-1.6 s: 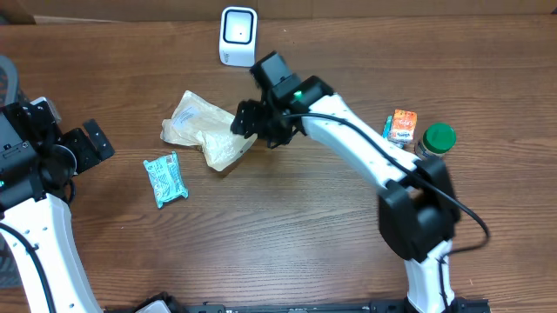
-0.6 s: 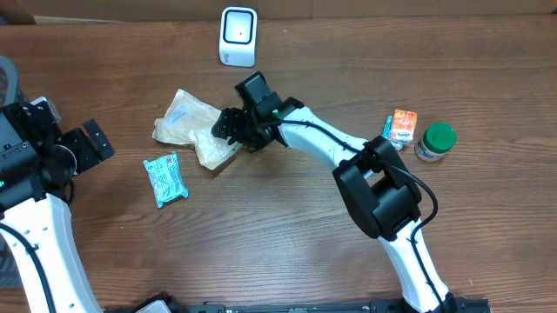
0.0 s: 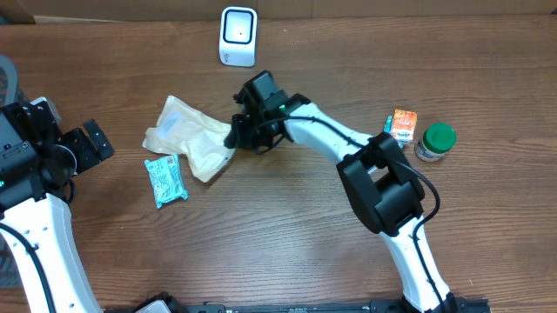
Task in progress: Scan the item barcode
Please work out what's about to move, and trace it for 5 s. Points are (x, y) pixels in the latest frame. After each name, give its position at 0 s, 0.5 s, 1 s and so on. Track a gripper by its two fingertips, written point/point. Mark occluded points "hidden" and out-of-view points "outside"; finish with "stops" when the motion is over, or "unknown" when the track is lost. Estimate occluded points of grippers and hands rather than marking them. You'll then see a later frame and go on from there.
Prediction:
cream and brown snack pouch: (189, 138) (242, 144) (294, 150) (307, 162) (307, 162) (309, 162) (310, 160) (318, 167) (237, 165) (262, 172) (274, 165)
robot's right gripper: (230, 144)/(230, 144) (262, 130)/(262, 130) (316, 124)/(316, 124) (296, 142)/(316, 131) (287, 156)/(305, 142) (285, 166)/(303, 141) (286, 164)/(296, 145) (296, 162)/(298, 159) (234, 150)/(234, 150) (254, 154)/(258, 153) (305, 133)/(315, 134)

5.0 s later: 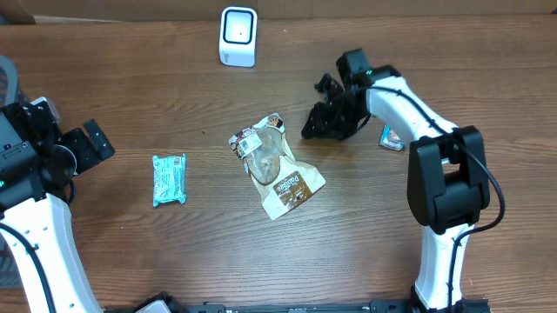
cream and brown snack pouch: (274, 165) (275, 166) (276, 167) (270, 168) (249, 169) (254, 161) (269, 129) (284, 96) (281, 99) (277, 101) (277, 102)
robot's right gripper: (305, 133)/(315, 134) (273, 145)/(273, 145) (280, 137)/(290, 135) (295, 162)/(316, 163) (263, 174)/(269, 175) (268, 166)/(268, 166) (283, 134)/(283, 134) (299, 109)/(299, 109) (300, 65)/(300, 65) (300, 29)/(300, 29) (308, 78)/(324, 75)

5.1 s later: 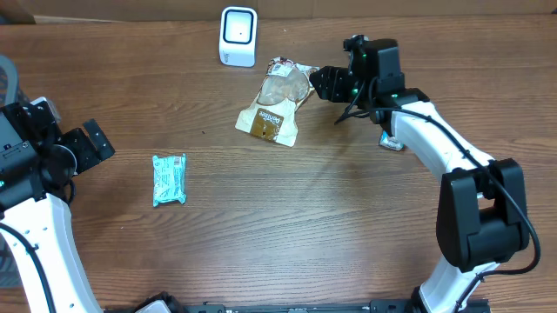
cream and brown snack pouch: (277, 102) (277, 102) (277, 102) (277, 102) (274, 101) (269, 108) (264, 122) (259, 136) (255, 140) (251, 141) (250, 141)
robot's left gripper: (58, 159)/(102, 135) (58, 159)/(102, 135) (74, 126)/(107, 98) (205, 79)/(209, 78) (207, 64)/(210, 64) (210, 74)/(211, 74) (230, 111)/(231, 111) (252, 128)/(252, 128) (250, 131)/(250, 131) (249, 133)/(249, 133) (227, 106)/(227, 106)
robot's right gripper: (311, 79)/(333, 80) (291, 100)/(310, 102) (291, 100)/(310, 103) (292, 101)/(310, 104) (278, 111)/(293, 115) (273, 126)/(273, 126) (282, 147)/(298, 152) (290, 140)/(305, 148) (264, 132)/(281, 140) (257, 129)/(264, 132) (255, 131)/(257, 131)

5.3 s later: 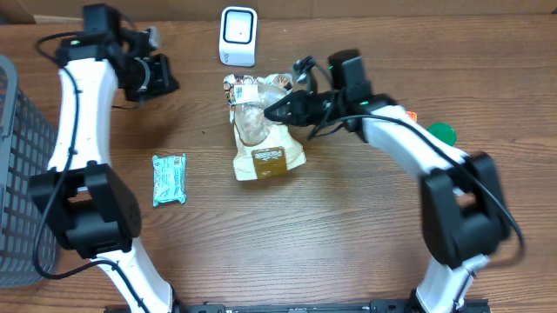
cream and brown snack pouch: (263, 127) hidden hidden hidden (263, 30) (264, 29) (281, 10) (362, 130) (370, 149) stops
robot's left gripper: (177, 86)/(177, 86) (121, 105)/(154, 86) (117, 106)/(151, 88) stops
robot's right gripper: (268, 113)/(268, 113) (288, 100)/(288, 100) outside (262, 25)/(262, 25) (263, 32)/(263, 32) (263, 34)/(263, 34) (308, 42)/(309, 42) (362, 120)/(362, 120) (353, 113)/(393, 113) (233, 104)/(264, 100) (179, 165)/(202, 156)

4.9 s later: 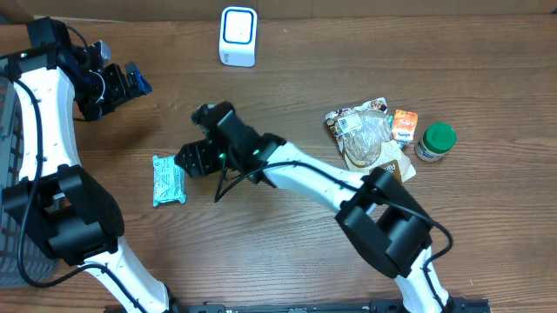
teal wipes packet: (169, 179) (168, 180) (165, 182) (182, 177) (204, 169) (226, 161) (227, 161) (240, 135) (256, 103) (266, 84) hidden
robot's right gripper: (180, 162)/(204, 153) (180, 175)/(197, 169) (179, 187)/(180, 187) (241, 157)/(241, 157) (247, 147)/(261, 144) (245, 161)/(262, 165) (247, 162)/(247, 162) (254, 140)/(254, 140) (276, 145)/(276, 145) (285, 14)/(285, 14) outside

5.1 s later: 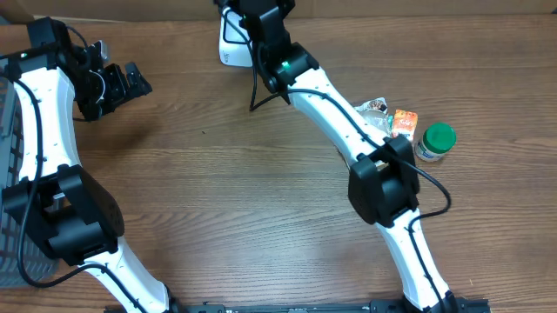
teal wipes packet: hidden (253, 4) (251, 14) (246, 10) hidden (362, 146) (331, 168) (324, 174) stops
robot's right gripper: outside (258, 6)/(258, 6) (254, 16)/(254, 16) (249, 9)/(249, 9) (269, 31)/(269, 31) (371, 129)/(371, 129) (386, 123)/(419, 126) (358, 149)/(410, 142) (415, 125)/(471, 129) (402, 166)/(445, 163) (398, 174)/(438, 173)

